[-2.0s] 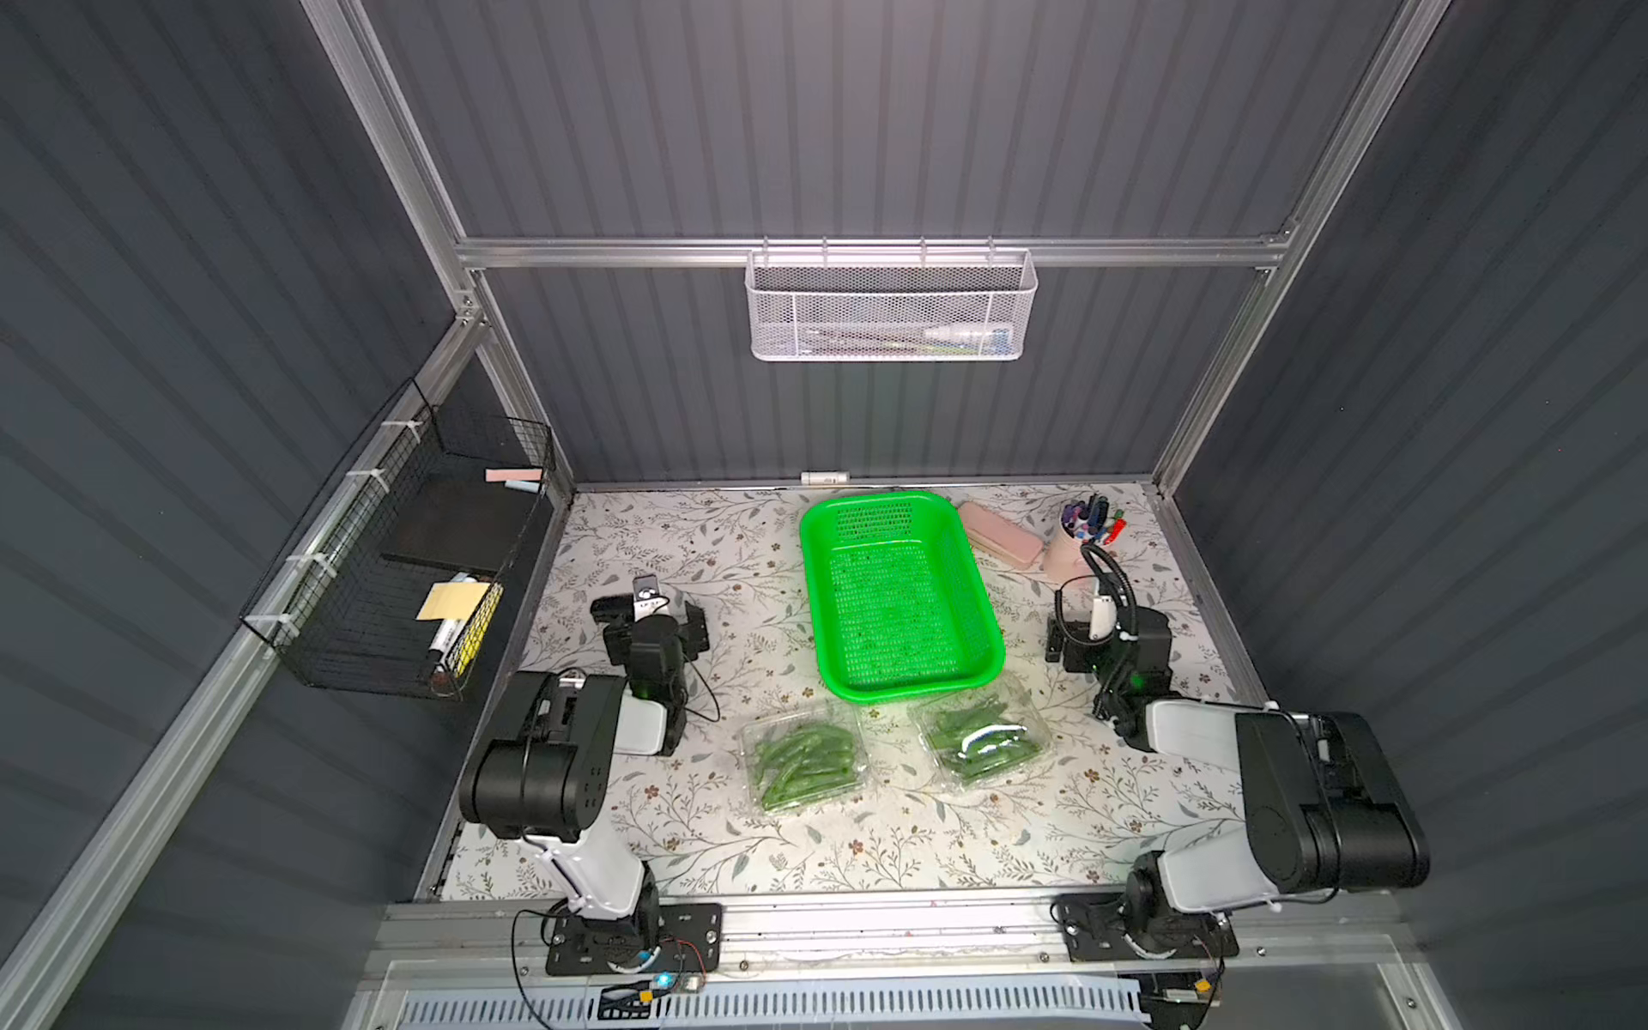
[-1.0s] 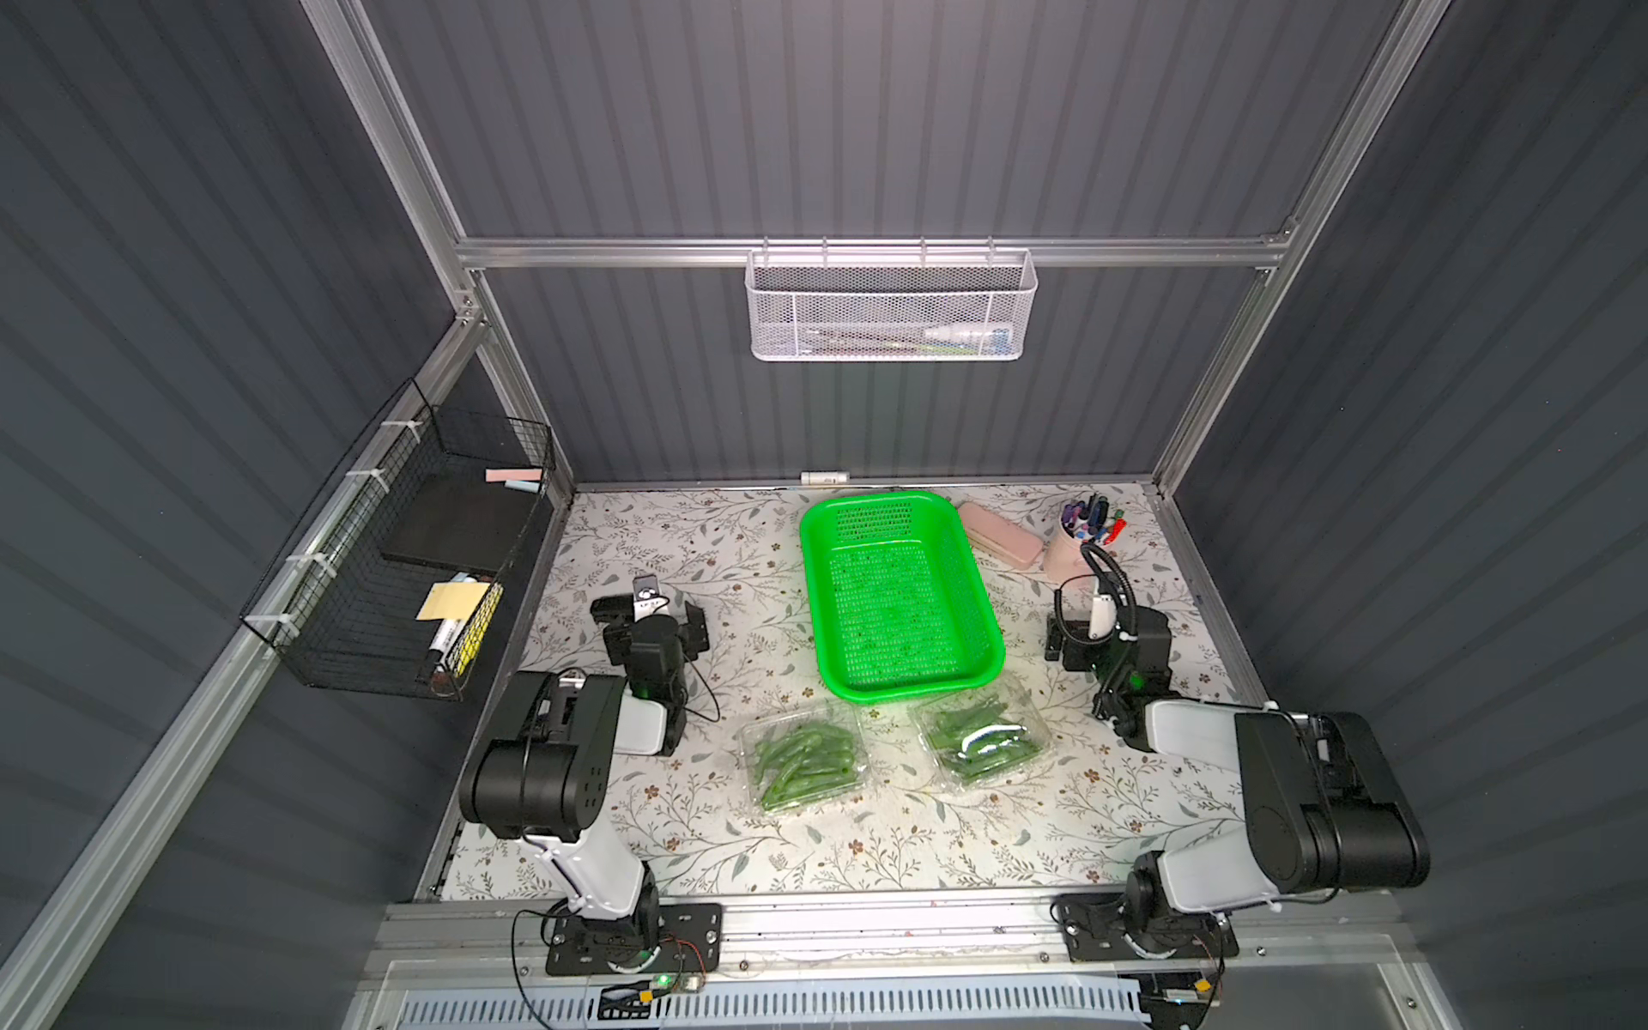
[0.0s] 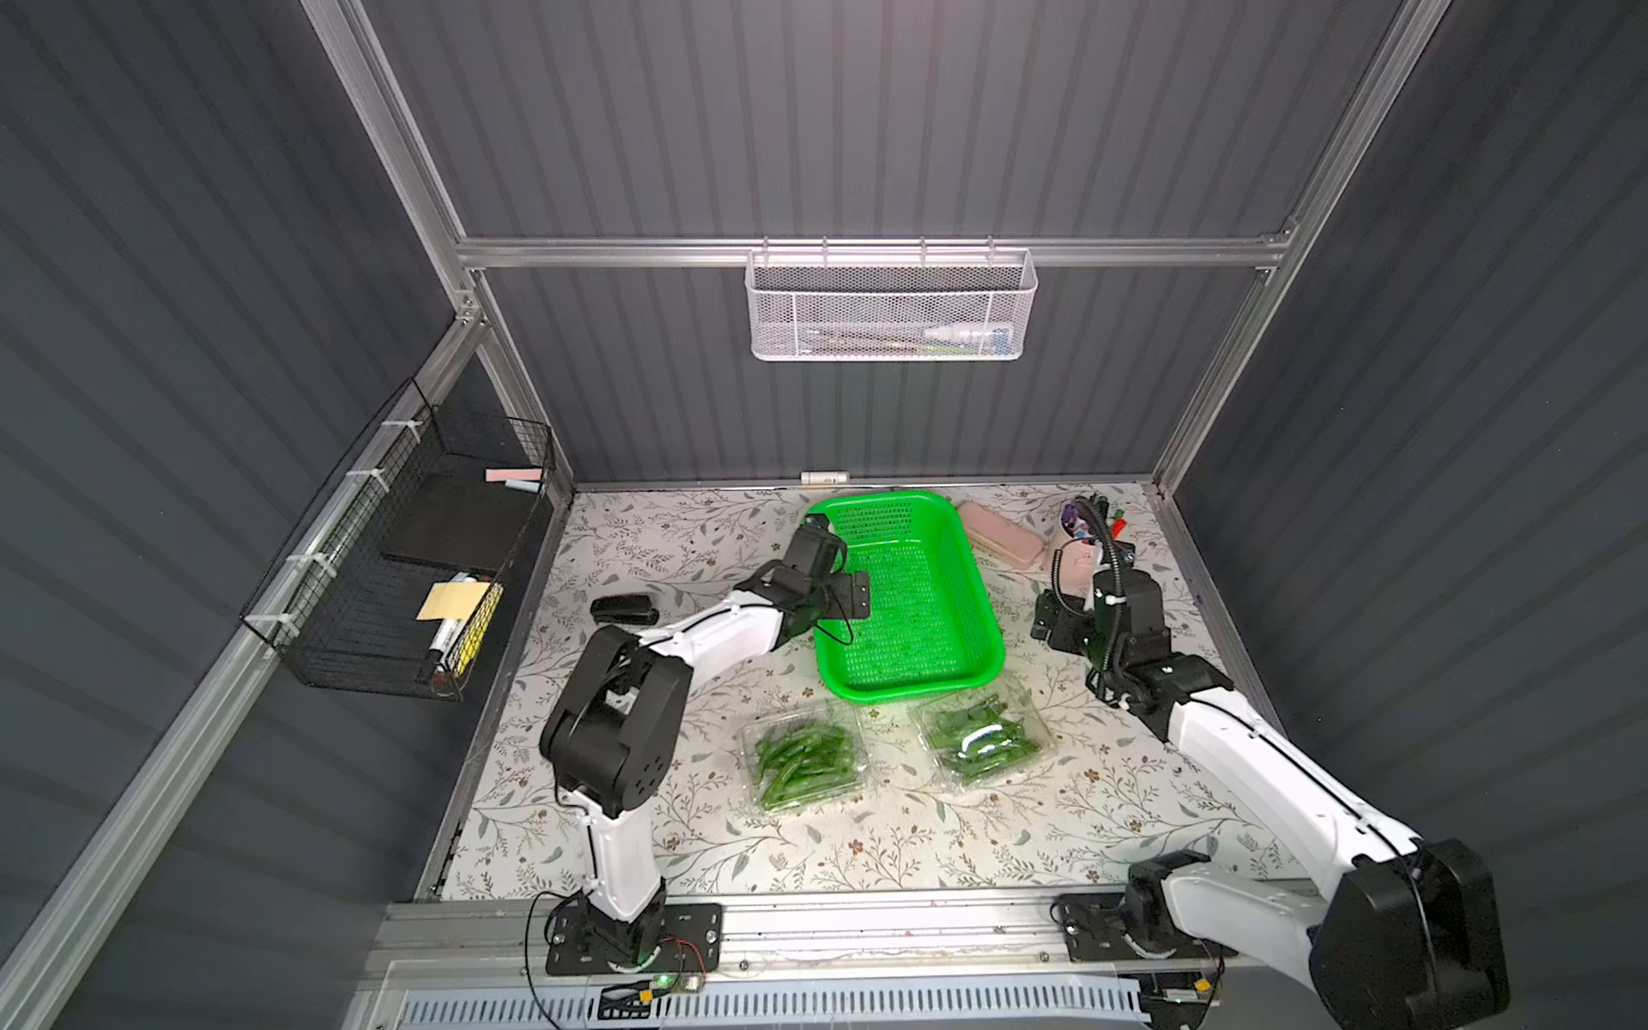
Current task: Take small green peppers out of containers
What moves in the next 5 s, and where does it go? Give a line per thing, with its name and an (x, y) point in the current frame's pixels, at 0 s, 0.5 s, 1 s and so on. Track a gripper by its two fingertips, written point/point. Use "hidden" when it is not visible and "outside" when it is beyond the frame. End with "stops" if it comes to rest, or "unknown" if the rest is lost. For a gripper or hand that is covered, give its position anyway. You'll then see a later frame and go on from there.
green plastic basket: (904, 595) (914, 595) (914, 577) (912, 572) (912, 572) (904, 572) (905, 572) (914, 570) (912, 562) (901, 551) (890, 540)
clear clamshell of peppers: (981, 736) (984, 742) (986, 742) (986, 742) (986, 742) (971, 739) (945, 734) (945, 731) (942, 729) (927, 720) (913, 711)
small green pepper: (979, 731) (981, 736) (984, 739) (984, 739) (984, 739) (968, 736) (942, 731) (942, 729) (940, 727) (925, 718) (910, 708)
small green pepper: (963, 726) (966, 731) (968, 731) (968, 731) (968, 731) (955, 729) (930, 726) (930, 724) (927, 722) (913, 713) (899, 703)
small green pepper: (994, 739) (997, 744) (997, 744) (997, 744) (997, 744) (981, 742) (955, 736) (955, 734) (952, 732) (937, 722) (921, 712)
robot's left gripper: (811, 591)/(866, 591) (829, 594)/(852, 591) (819, 589)/(831, 584) (779, 560)/(830, 544) (829, 541)/(891, 543) (897, 612)/(951, 637) (850, 598)/(910, 611) (817, 594)/(861, 590) (819, 549)/(827, 547) (792, 520)/(840, 502) (800, 539)/(858, 531)
robot's right gripper: (1039, 600)/(1098, 612) (1032, 603)/(1089, 614) (1021, 602)/(1077, 611) (1007, 636)/(1062, 643) (1010, 723)/(1066, 739) (988, 756)/(1039, 777) (971, 705)/(1017, 721) (997, 649)/(1049, 662) (981, 714)/(1030, 729) (965, 783)/(1013, 798) (929, 738)/(969, 750)

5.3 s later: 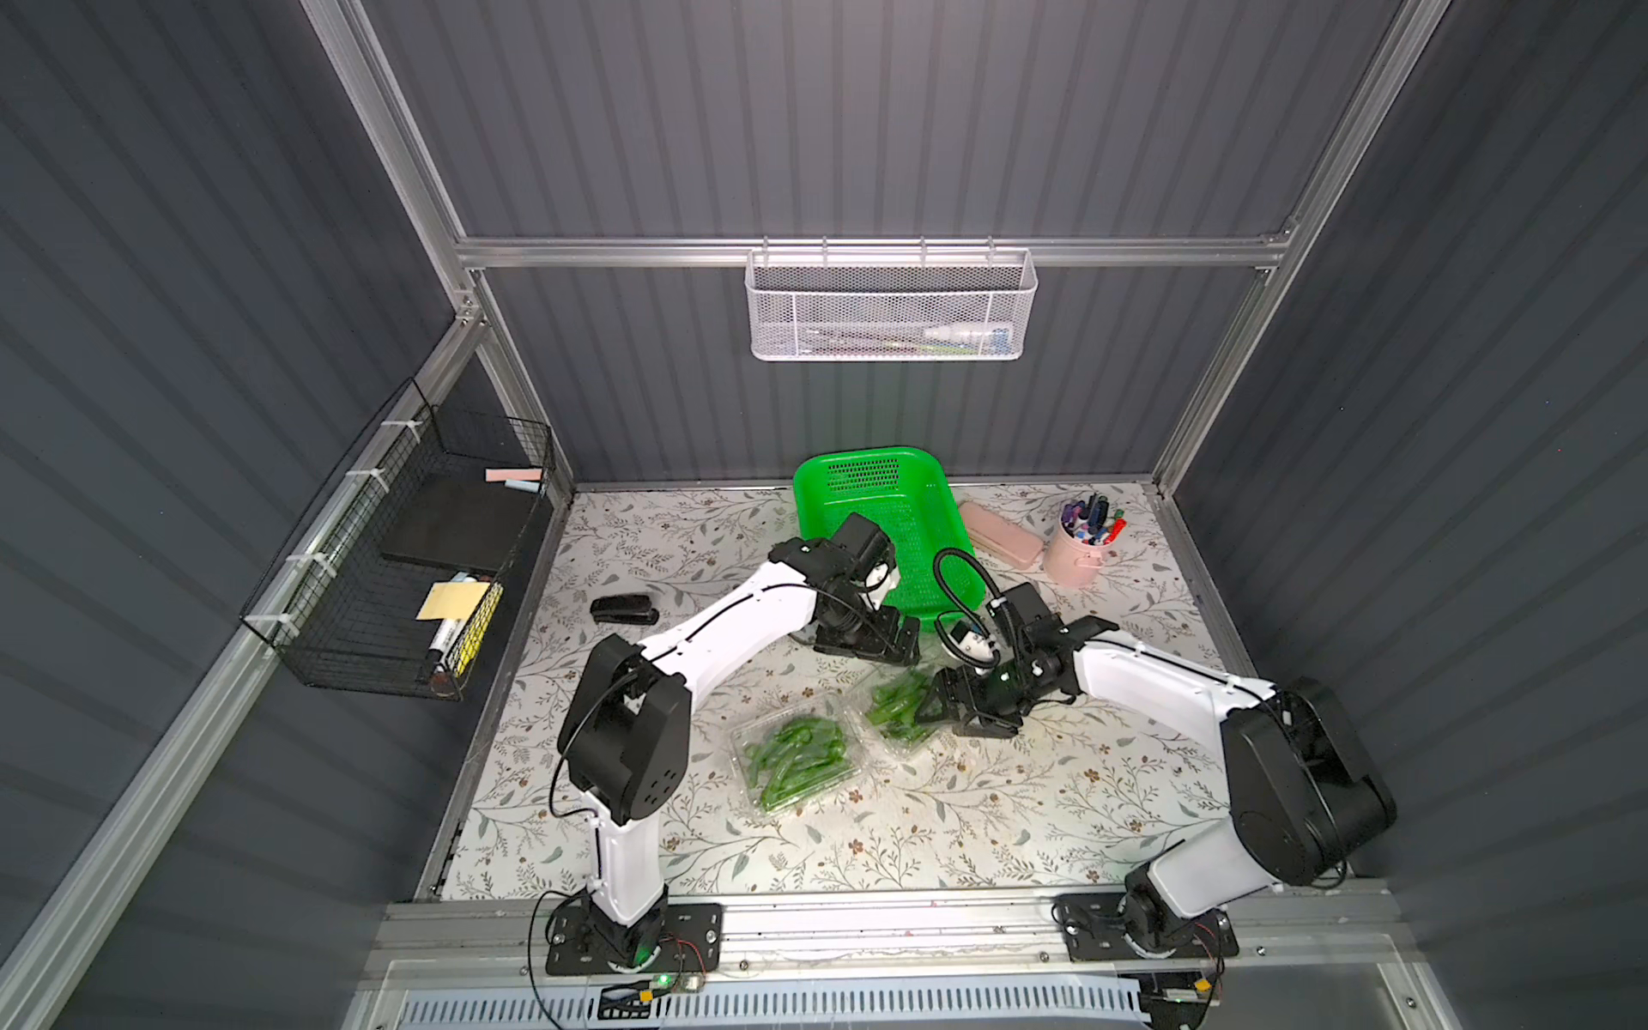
clear clamshell of peppers: (904, 706) (892, 689) (896, 683) (908, 676) (916, 672) (917, 672) (917, 672) (917, 672) (920, 671) (930, 668) (936, 665)
small green pepper: (901, 703) (889, 688) (893, 682) (905, 674) (913, 669) (914, 669) (914, 669) (914, 669) (917, 669) (927, 668) (934, 665)
small green pepper: (891, 698) (879, 683) (883, 678) (894, 669) (902, 664) (904, 664) (904, 664) (904, 664) (907, 664) (917, 661) (923, 658)
small green pepper: (912, 706) (901, 691) (906, 684) (918, 678) (926, 675) (927, 675) (927, 675) (927, 675) (930, 673) (940, 671) (947, 669)
robot's left gripper: (858, 651)/(915, 660) (840, 668)/(899, 676) (830, 688)/(890, 695) (848, 655)/(905, 661) (846, 666)/(902, 669) (865, 680)/(916, 673) (853, 682)/(903, 671) (857, 679)/(907, 667) (866, 671)/(913, 659) (881, 668)/(924, 654) (895, 666)/(929, 653)
robot's right gripper: (917, 720)/(954, 731) (902, 684)/(937, 695) (953, 651)/(990, 670) stops

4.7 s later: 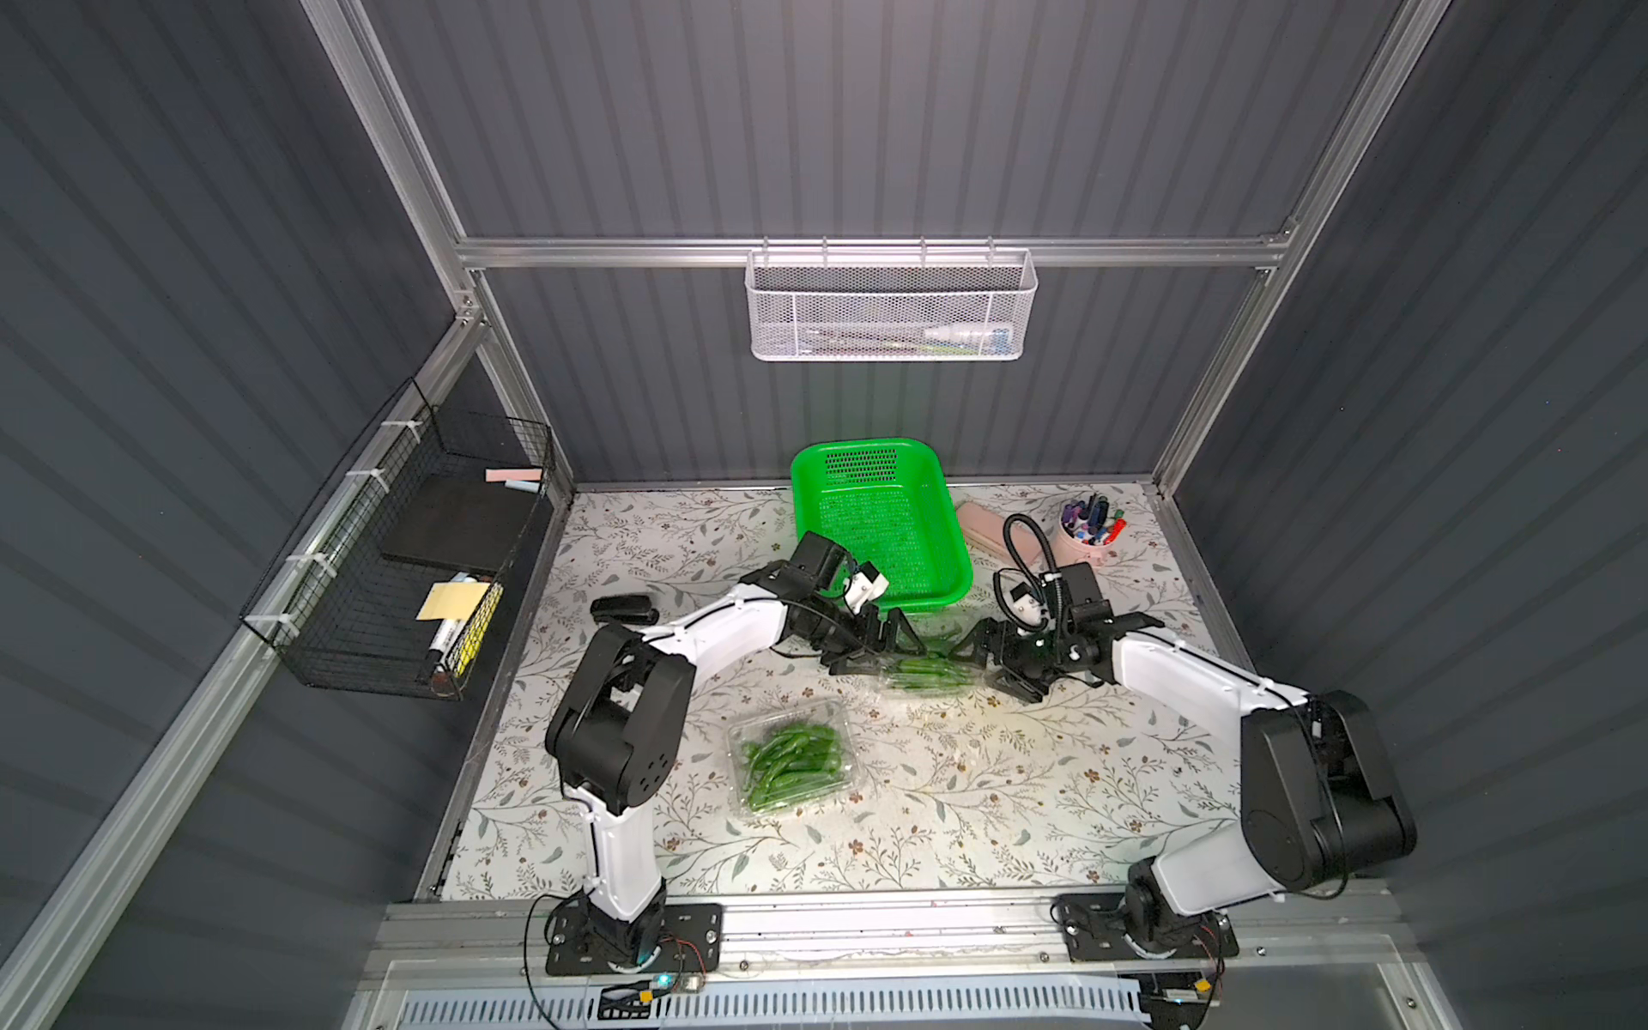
clear clamshell of peppers: (935, 667) (937, 664) (943, 665) (948, 666) (955, 657) (963, 649) (968, 644) stops
small green pepper: (932, 667) (935, 664) (940, 664) (945, 664) (953, 654) (960, 647) (966, 641) stops
small green pepper: (922, 659) (924, 657) (931, 656) (937, 655) (945, 644) (952, 638) (958, 633) stops
small green pepper: (945, 669) (948, 669) (953, 670) (958, 672) (966, 662) (973, 654) (979, 649) stops
robot's left gripper: (886, 669)/(927, 654) (900, 669)/(926, 658) (903, 667)/(919, 660) (904, 659)/(919, 652) (915, 663)/(930, 656) (927, 655)/(935, 650) (939, 648)/(940, 648) stops
robot's right gripper: (951, 657)/(985, 681) (950, 657)/(983, 680) (960, 675)/(996, 695) (962, 694)/(1004, 716) (955, 681)/(996, 702) (947, 676)/(987, 696) (948, 685)/(988, 704) (962, 682)/(1003, 703) (977, 677)/(1019, 706) (996, 669)/(1032, 707) (1000, 655)/(1027, 698)

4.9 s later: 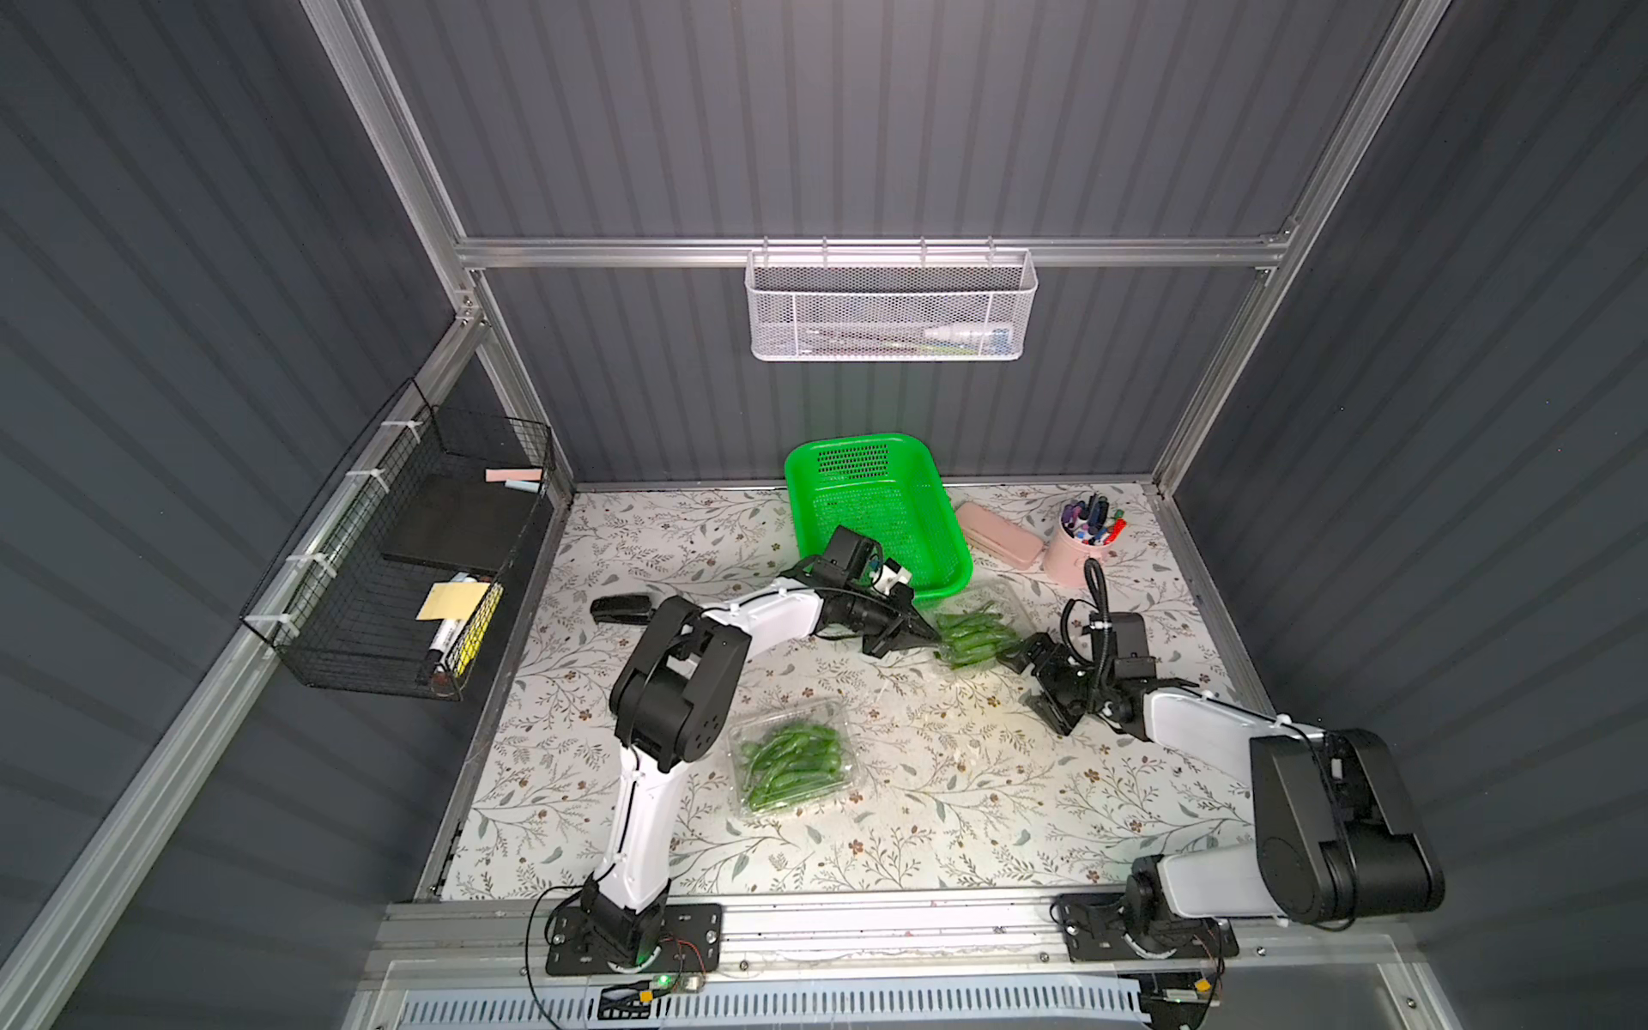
clear clamshell of peppers: (976, 633) (978, 634) (980, 635) (982, 636) (989, 636) (1001, 634) (1010, 638) (1012, 640) (1020, 647) stops
small green pepper: (973, 633) (975, 634) (977, 635) (980, 637) (986, 639) (998, 639) (1005, 639) (1007, 639) (1011, 640) (998, 596) (953, 541)
small green pepper: (966, 626) (967, 627) (969, 628) (972, 628) (979, 628) (990, 626) (995, 626) (993, 626) (995, 630) (997, 622) (997, 611)
small green pepper: (986, 639) (988, 639) (990, 639) (992, 639) (999, 642) (1011, 644) (1020, 646) stops
robot's left gripper: (943, 642)/(943, 641) (947, 638)/(948, 638) (950, 644)/(950, 643) (954, 636)/(955, 635) (963, 618)/(964, 618) (969, 597)/(969, 596) (955, 614)/(978, 569) (949, 528)/(983, 501) (879, 522)/(920, 498) (880, 532)/(922, 513) (838, 499)/(880, 476)
robot's right gripper: (1000, 657)/(1028, 699) (1002, 643)/(1021, 689) (1011, 650)/(1017, 671) (1014, 654)/(1019, 665) (1020, 657)/(1027, 671) (1025, 665)/(1042, 690) (1048, 643)/(1084, 671) (1005, 627)/(1040, 644) (998, 658)/(1005, 660) (1010, 634)/(1014, 635) (946, 532)/(949, 533)

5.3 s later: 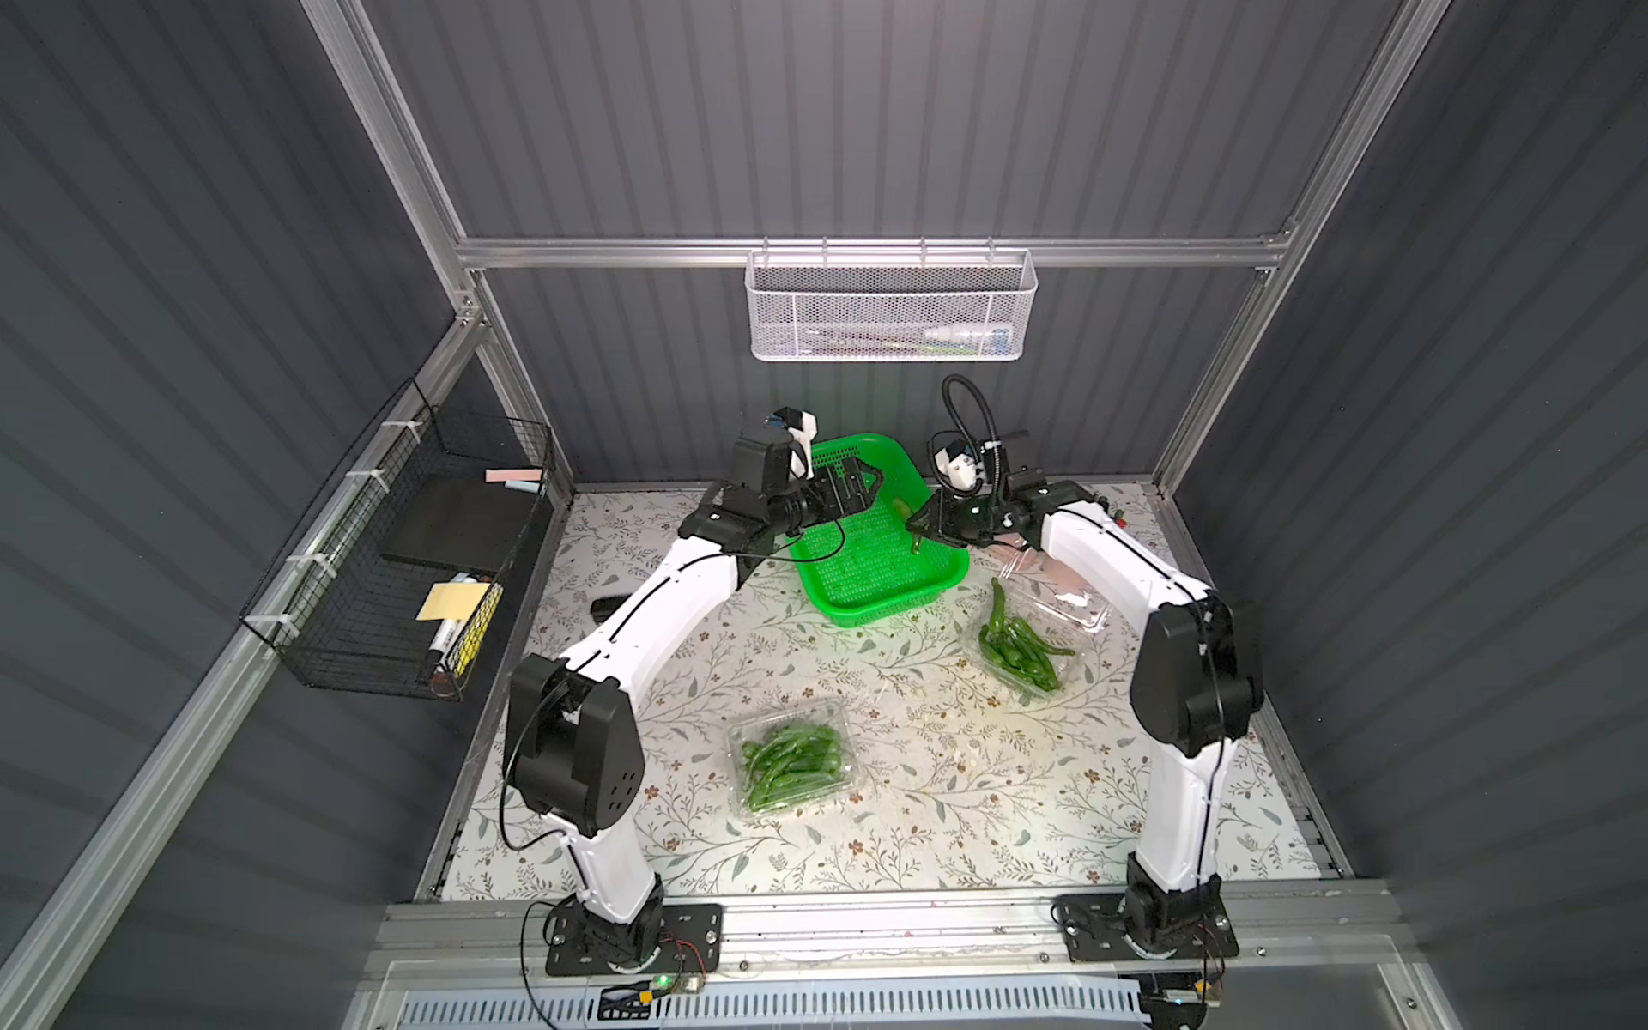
small green pepper: (904, 515) (902, 533) (900, 551) stops
robot's left gripper: (836, 494)/(885, 477) (966, 510)/(1020, 520) (1056, 552)/(1101, 571) (992, 542)/(1034, 564) (994, 555)/(1036, 568) (992, 555)/(1027, 566) (997, 562)/(1034, 574) (986, 586)/(1024, 596) (999, 571)/(1017, 575) (1003, 579)/(1018, 582) (1011, 580)/(1014, 581)
robot's right gripper: (904, 526)/(913, 529) (986, 502)/(1013, 517) (1083, 561)/(1108, 582) (1119, 577)/(1143, 610) (1100, 578)/(1121, 606) (1093, 575)/(1112, 602) stops

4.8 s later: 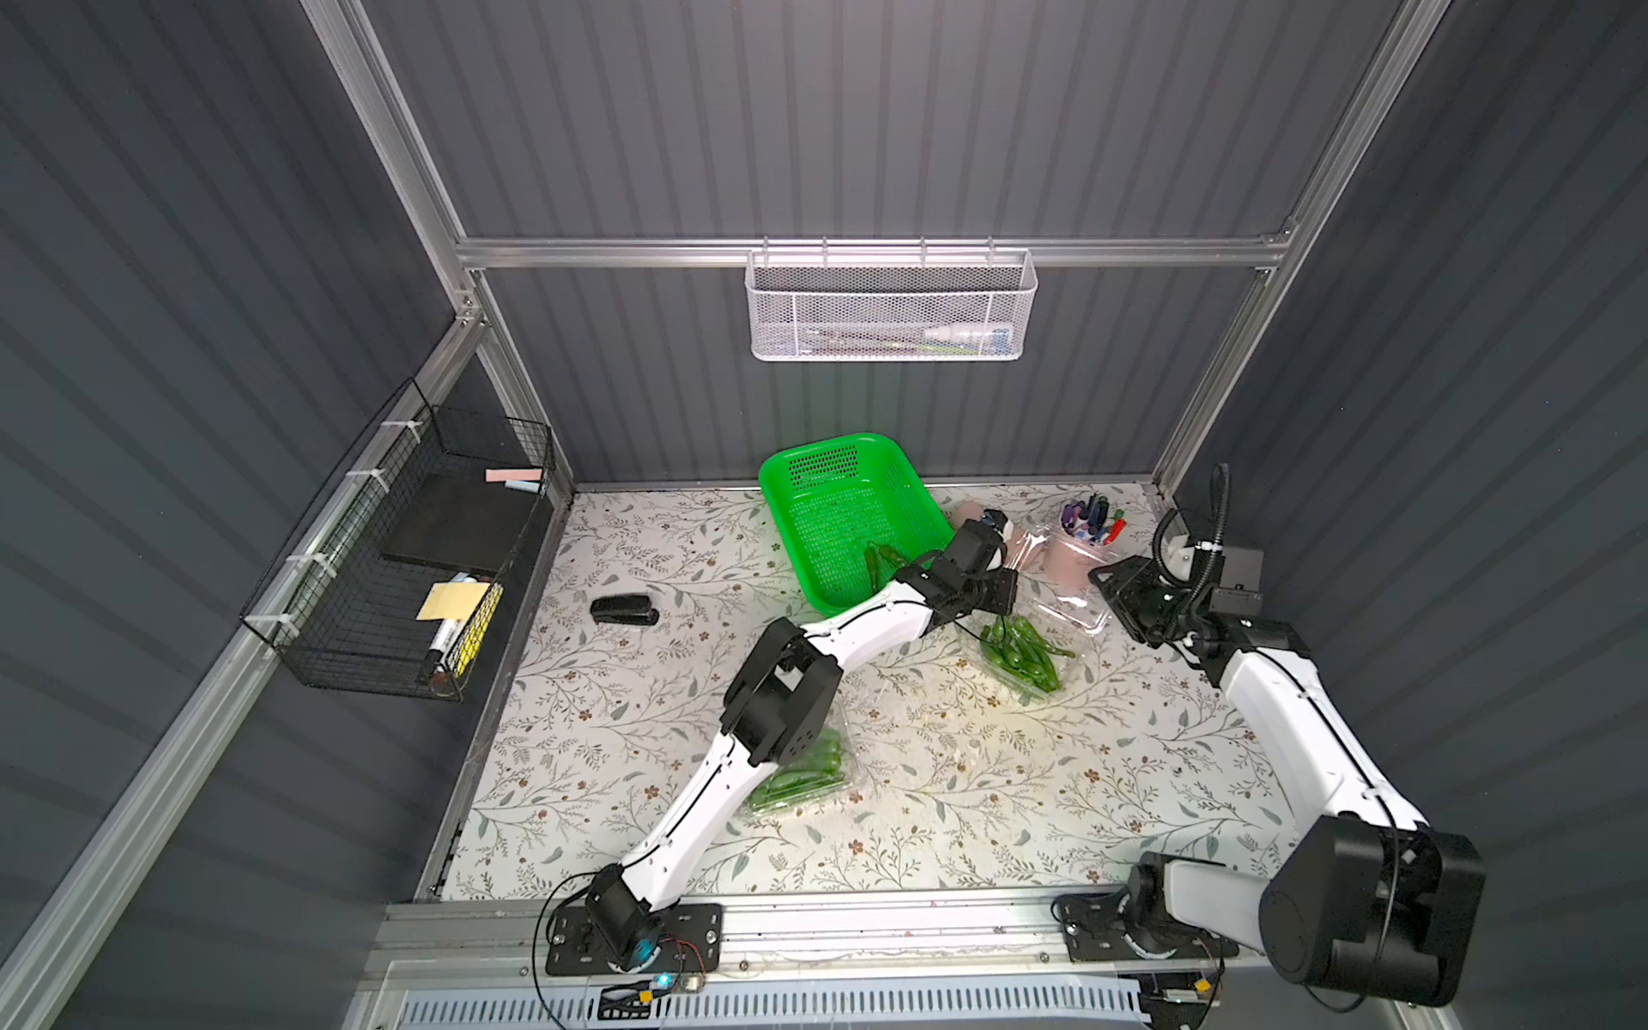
small green pepper: (1002, 621) (1015, 579) (875, 487) (864, 514) (869, 542) (871, 557) stops
small green pepper: (1030, 651) (1030, 651) (1027, 651) (1027, 651) (1027, 651) (1009, 620) (953, 594) (897, 567) (852, 546) stops
robot's left gripper: (1009, 582)/(1013, 583) (1019, 534)/(1024, 534) (867, 452)/(870, 451) (837, 504)/(884, 487) (840, 517)/(888, 500) (853, 527)/(899, 510) (842, 491)/(890, 471) (917, 487)/(975, 487) (1020, 593)/(1070, 622) (999, 614)/(1047, 638) (981, 628)/(1027, 651)
robot's right gripper: (1091, 573)/(1108, 597) (1085, 577)/(1103, 600) (1015, 623)/(1041, 641) (1007, 640)/(1027, 649) (1011, 644)/(1019, 648) (1018, 587)/(1027, 591) (927, 486)/(934, 489) (962, 493)/(992, 508) (1091, 568)/(1118, 595) (1070, 593)/(1097, 618) (1059, 599)/(1083, 621)

